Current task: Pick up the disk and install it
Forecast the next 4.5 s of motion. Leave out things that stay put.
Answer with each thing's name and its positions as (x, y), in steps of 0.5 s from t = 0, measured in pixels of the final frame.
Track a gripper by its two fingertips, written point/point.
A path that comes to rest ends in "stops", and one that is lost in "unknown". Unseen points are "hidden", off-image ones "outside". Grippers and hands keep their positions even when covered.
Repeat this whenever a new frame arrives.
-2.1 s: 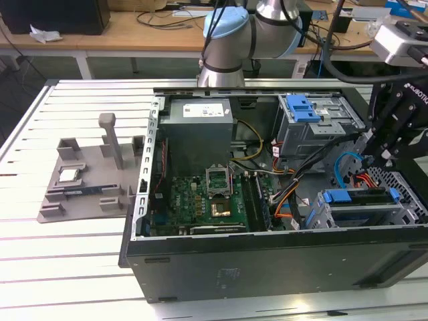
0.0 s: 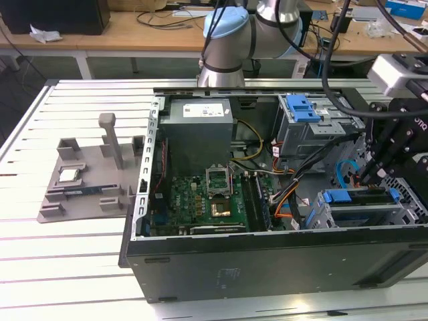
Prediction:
gripper: (369, 173)/(372, 176) (369, 181)/(371, 184) (368, 182)/(371, 185) (369, 183)/(371, 187) stops

